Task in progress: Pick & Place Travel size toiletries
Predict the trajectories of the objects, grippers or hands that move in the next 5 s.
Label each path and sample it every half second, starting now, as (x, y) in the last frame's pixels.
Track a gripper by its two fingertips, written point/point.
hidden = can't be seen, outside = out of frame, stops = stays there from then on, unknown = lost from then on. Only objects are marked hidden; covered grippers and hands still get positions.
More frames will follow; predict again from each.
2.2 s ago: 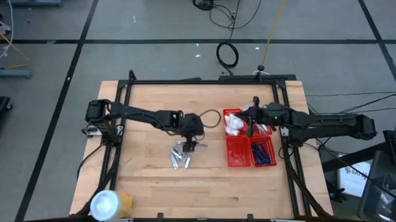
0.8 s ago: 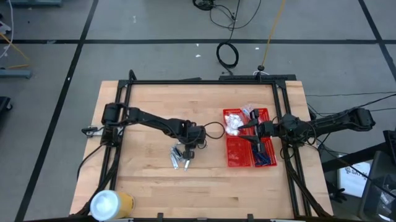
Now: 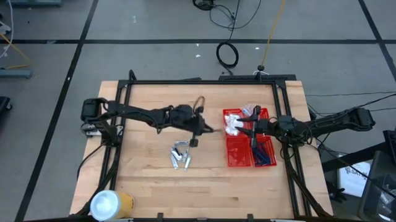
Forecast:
small silver tube: (216, 130) (223, 125) (223, 125) (223, 125) (224, 127) (230, 134) (236, 140) (236, 143) stops
robot's left gripper: (213, 131)/(213, 131) (223, 125)/(223, 126) (224, 124)/(224, 124) (223, 125)/(223, 126) (218, 117)/(219, 125) (197, 113)/(200, 125) (194, 117)/(197, 126) (192, 118)/(194, 127) (182, 131)/(183, 139) (178, 139)/(179, 147) (179, 140)/(179, 146)
robot's right gripper: (236, 127)/(236, 120) (232, 127)/(233, 118) (227, 129)/(227, 121) (225, 127)/(226, 124) (223, 129)/(223, 127) (232, 151)/(232, 150) (239, 153)/(239, 150) (236, 155)/(236, 147) (231, 155)/(229, 147) (231, 153)/(229, 146) (230, 151)/(229, 144)

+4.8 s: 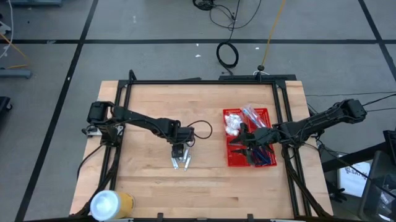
small silver tube: hidden hidden hidden (206, 135) (215, 123) (226, 127) (228, 128) (228, 128) (228, 128) (230, 135) (238, 150)
robot's left gripper: (180, 139)/(181, 146) (178, 141)/(178, 146) (178, 136)/(178, 137) (205, 134)/(204, 135) (215, 124)/(215, 125) (226, 127)/(226, 128) (228, 128)/(228, 130) (227, 128)/(227, 129) (224, 124)/(224, 127) (200, 112)/(203, 123) (185, 113)/(189, 121)
robot's right gripper: (230, 151)/(229, 144) (230, 152)/(229, 144) (230, 151)/(229, 144) (231, 147)/(230, 140) (228, 129)/(230, 122) (232, 129)/(233, 121) (227, 131)/(228, 123) (225, 129)/(225, 126) (224, 128)/(224, 126) (228, 138)/(227, 136) (235, 155)/(235, 153)

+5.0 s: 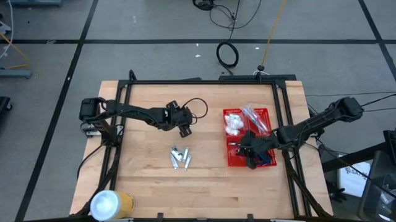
small silver tube: (186, 154) (186, 154) (186, 154) (186, 154) (187, 151) (188, 148) (188, 147) hidden hidden hidden (205, 133)
robot's left gripper: (185, 113)/(189, 121) (187, 112)/(191, 120) (188, 112)/(192, 120) (185, 131)/(186, 139) (183, 146)/(185, 153) (182, 143)/(185, 150) (172, 131)/(178, 137) (186, 141)/(191, 147) (182, 144)/(188, 150) (177, 144)/(180, 149) (190, 135)/(190, 136)
robot's right gripper: (235, 155)/(235, 153) (236, 156)/(236, 153) (233, 148)/(234, 143) (225, 141)/(226, 134) (226, 138)/(227, 131) (226, 138)/(227, 131) (226, 137)/(227, 131) (226, 137)/(227, 130) (226, 138)/(227, 131) (226, 138)/(227, 131) (226, 133)/(228, 127)

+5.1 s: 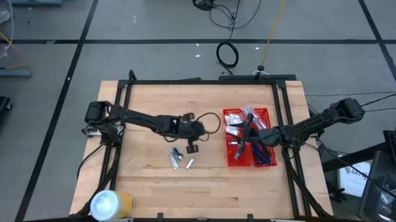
small silver tube: (205, 133) (217, 128) (218, 128) (218, 128) (218, 128) (238, 147) (243, 152) (241, 154) stops
robot's left gripper: (199, 134)/(199, 134) (216, 129)/(216, 129) (216, 129)/(216, 129) (215, 129)/(215, 129) (214, 121)/(214, 131) (202, 106)/(206, 118) (203, 107)/(207, 117) (202, 108)/(206, 117) (180, 130)/(184, 139) (175, 150)/(181, 158) (173, 150)/(181, 153)
robot's right gripper: (226, 132)/(228, 126) (224, 129)/(226, 123) (216, 132)/(218, 123) (217, 128)/(218, 126) (220, 128)/(220, 126) (236, 147)/(236, 146) (242, 155)/(242, 153) (237, 156)/(236, 149) (228, 144)/(227, 136) (228, 139)/(228, 131) (228, 138)/(227, 130)

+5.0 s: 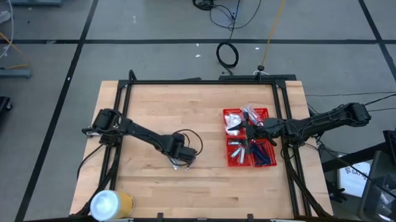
small silver tube: hidden hidden hidden (179, 145) (178, 145) (178, 145) (184, 140) (191, 135) (203, 132) (217, 134) (219, 137)
robot's left gripper: (173, 150)/(181, 153) (183, 140)/(191, 145) (174, 137)/(180, 144) (173, 137)/(182, 141) (173, 141)/(182, 143) (172, 142)/(180, 143) (176, 143)/(177, 143) (182, 137)/(184, 138) (203, 134)/(203, 135) (217, 134)/(217, 135) (220, 137)/(221, 139)

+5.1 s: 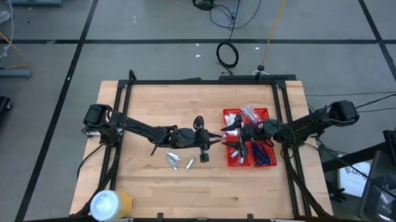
small silver tube: (220, 138) (226, 141) (232, 144) (239, 147) (239, 154) (236, 157) stops
small silver tube: (190, 163) (190, 163) (190, 163) (190, 163) (190, 163) (190, 163) (190, 163) hidden hidden hidden (194, 152)
robot's left gripper: (221, 137)/(221, 139) (221, 138)/(221, 140) (218, 135)/(220, 141) (212, 130)/(216, 142) (211, 127)/(215, 137) (211, 128)/(215, 138) (206, 148)/(208, 159) (189, 156)/(194, 164) (185, 161)/(191, 169) (182, 161)/(184, 164) (189, 152)/(189, 153)
robot's right gripper: (222, 142)/(221, 130) (221, 140)/(220, 135) (221, 137)/(221, 135) (236, 147)/(235, 145) (238, 155)/(238, 153) (236, 156)/(236, 152) (231, 152)/(230, 146) stops

